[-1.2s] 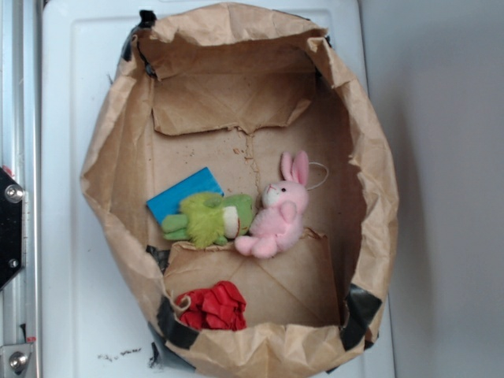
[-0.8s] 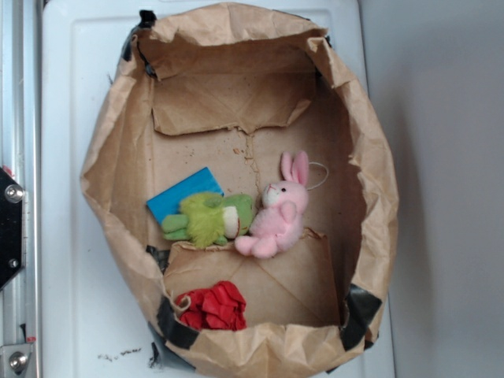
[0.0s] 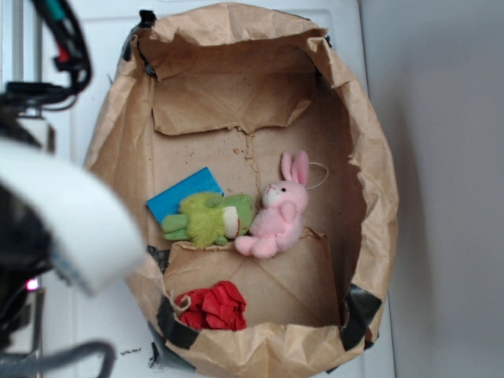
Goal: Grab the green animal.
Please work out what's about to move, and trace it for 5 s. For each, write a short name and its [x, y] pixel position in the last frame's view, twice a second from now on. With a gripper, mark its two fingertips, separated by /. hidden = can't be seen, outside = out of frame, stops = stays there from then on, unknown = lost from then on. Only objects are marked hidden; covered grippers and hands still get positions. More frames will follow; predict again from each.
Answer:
red crumpled paper: [213, 309] [213, 309] [213, 309] [213, 309] [213, 309] [213, 309] [213, 309] [213, 309] [213, 309] [217, 307] [228, 305]
black robot gripper: outside [136, 167]/[122, 263] [194, 163]/[178, 248] [171, 180]/[161, 258] [179, 184]/[170, 258] [188, 187]/[179, 258] [203, 185]/[189, 255] [218, 183]/[200, 253] [216, 187]/[203, 256] [213, 192]/[207, 257] [215, 201]/[213, 248]

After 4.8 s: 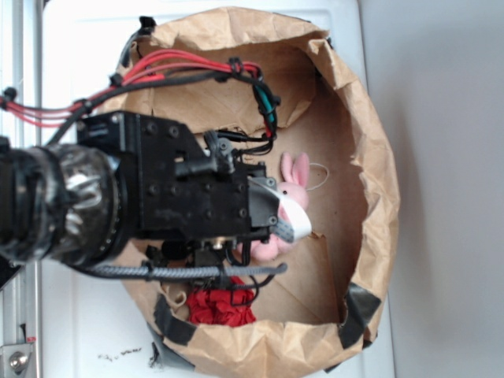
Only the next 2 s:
green plush frog: hidden hidden [187, 220] [162, 197] [178, 183]
red crumpled paper: [220, 306] [233, 307] [224, 316] stops
black robot gripper: [213, 195]/[210, 255] [215, 207]/[212, 241] [198, 204]/[194, 239] [171, 178]/[165, 217] [188, 162]/[180, 205]

